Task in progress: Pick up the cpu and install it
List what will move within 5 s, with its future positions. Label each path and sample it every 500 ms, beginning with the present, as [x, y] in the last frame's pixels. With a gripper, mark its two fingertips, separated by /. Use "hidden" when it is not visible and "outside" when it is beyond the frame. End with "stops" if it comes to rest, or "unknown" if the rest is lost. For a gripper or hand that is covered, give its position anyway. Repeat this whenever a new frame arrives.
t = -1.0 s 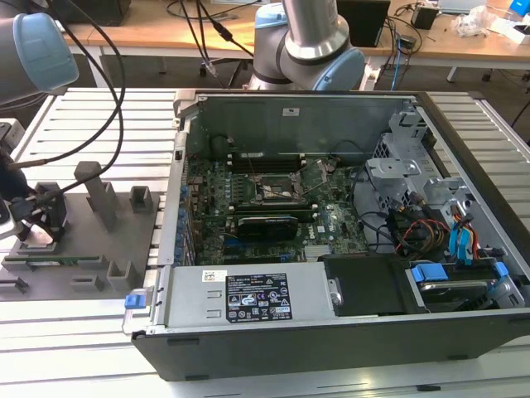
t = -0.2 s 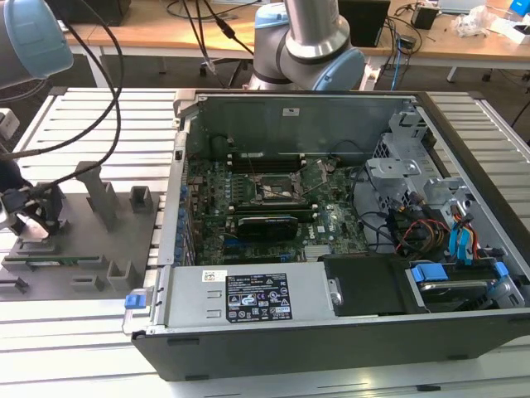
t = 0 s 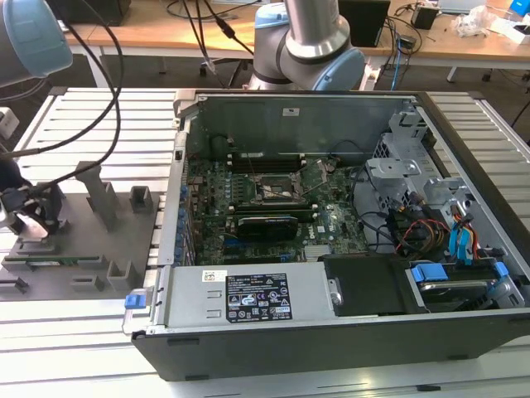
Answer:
silver square CPU: [32, 228] [28, 223] [24, 218] [19, 212] [16, 209] [12, 204] [8, 198] [4, 192] [2, 184] [1, 180] hidden
gripper: [53, 231]/[25, 232] [50, 227]/[21, 227] [47, 221]/[17, 222] [41, 214]/[11, 214] [40, 211]/[9, 212] [36, 206]/[5, 207] [33, 201]/[1, 201] [29, 195]/outside [24, 186]/outside [18, 176]/outside [14, 167]/outside

